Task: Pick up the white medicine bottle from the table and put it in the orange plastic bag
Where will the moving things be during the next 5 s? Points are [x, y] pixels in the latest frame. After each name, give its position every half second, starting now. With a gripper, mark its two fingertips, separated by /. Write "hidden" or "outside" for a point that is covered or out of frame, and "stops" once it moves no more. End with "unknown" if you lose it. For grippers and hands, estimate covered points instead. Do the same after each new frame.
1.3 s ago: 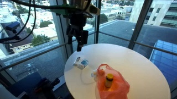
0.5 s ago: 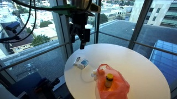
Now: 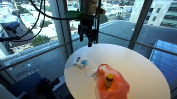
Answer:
gripper: [89, 47]/[82, 42] [97, 53]/[91, 48] [97, 60]/[93, 54] [97, 61]/[93, 55] [95, 67]/[91, 61] [94, 72]/[91, 65] [95, 75]/[92, 67] [98, 77]/[95, 69] [97, 77]/[95, 70] [97, 77]/[94, 71] [96, 75]/[94, 70]

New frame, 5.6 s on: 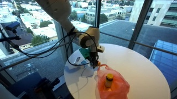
white medicine bottle: [95, 64] [96, 56] [98, 58] [100, 64] [100, 69] [100, 72] [102, 73] [105, 73] [109, 74] [112, 76] [112, 77]
orange plastic bag: [112, 84] [112, 84] [112, 84] [112, 84] [112, 84] [113, 85] [113, 85] [113, 86] [113, 87] [115, 88] [117, 88]
dark bottle with yellow cap: [109, 81] [109, 81] [109, 81] [109, 81] [109, 81] [109, 81] [109, 81] [110, 81] [112, 82] [114, 84] [116, 86]
gripper: [94, 68]/[91, 64] [94, 61]/[91, 57] [95, 61]/[92, 57] [97, 69]/[94, 64] [97, 74]/[94, 69] [97, 76]/[94, 71] [99, 77]/[96, 72] [102, 78]/[99, 72] [106, 79]/[103, 73] [109, 82]/[105, 76] [111, 83]/[106, 77]

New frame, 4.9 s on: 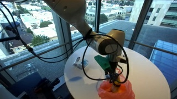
white medicine bottle: [113, 77] [109, 79] [109, 79] [109, 79] [109, 79] [109, 79] [109, 79] [109, 79] [108, 77] [107, 77] [105, 77]
orange plastic bag: [116, 88] [117, 88] [117, 88] [117, 88] [117, 88] [117, 88] [117, 88] [116, 87] [114, 86] [113, 84] [111, 82]
dark bottle with yellow cap: [116, 86] [117, 86] [117, 86] [117, 86] [117, 86] [117, 86] [117, 86] [117, 86] [116, 83] [114, 81] [113, 80]
gripper: [110, 83]/[106, 77] [112, 83]/[105, 75] [111, 78]/[104, 70] [113, 74]/[106, 67] [110, 74]/[105, 67] [111, 74]/[107, 66] [113, 74]/[109, 67] [112, 73]/[110, 70] [107, 68]/[107, 68] [104, 63]/[104, 63] [104, 59]/[104, 59]

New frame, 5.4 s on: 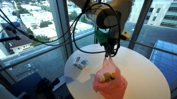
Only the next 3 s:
gripper: [106, 57]/[106, 57] [109, 56]/[108, 55] [106, 60]/[103, 54] [100, 60]/[94, 53] [97, 54]/[89, 50] [93, 48]/[85, 45] [92, 47]/[84, 44]

